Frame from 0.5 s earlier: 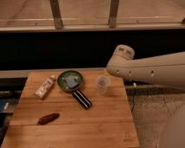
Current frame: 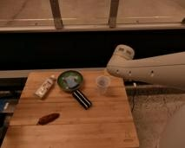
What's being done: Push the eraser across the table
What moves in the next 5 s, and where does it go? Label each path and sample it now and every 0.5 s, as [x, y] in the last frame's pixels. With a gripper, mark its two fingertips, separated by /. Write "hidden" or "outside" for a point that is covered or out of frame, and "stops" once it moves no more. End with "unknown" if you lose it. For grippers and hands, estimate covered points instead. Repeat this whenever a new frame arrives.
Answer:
robot's right gripper: [106, 74]/[126, 68] [106, 74]/[126, 68] [106, 74]/[126, 68] [111, 72]/[120, 70] [115, 71]/[116, 71] [103, 74]/[104, 74] [97, 78]/[98, 77] [90, 84]/[91, 83] [89, 84]/[90, 84] [84, 88]/[84, 87] [83, 90]/[84, 90]

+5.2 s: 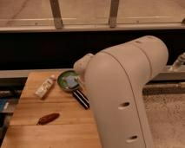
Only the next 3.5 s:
black eraser with white stripes: [82, 100] [82, 100] [82, 100] [82, 100] [79, 102] [76, 105] [73, 109] [69, 113]
robot's right gripper: [85, 90]/[86, 89] [86, 90]/[87, 89] [86, 92]/[86, 91] [87, 93]/[88, 93] [85, 97]/[86, 96] [78, 103]/[79, 103] [72, 111]/[73, 111] [73, 110]/[74, 109]

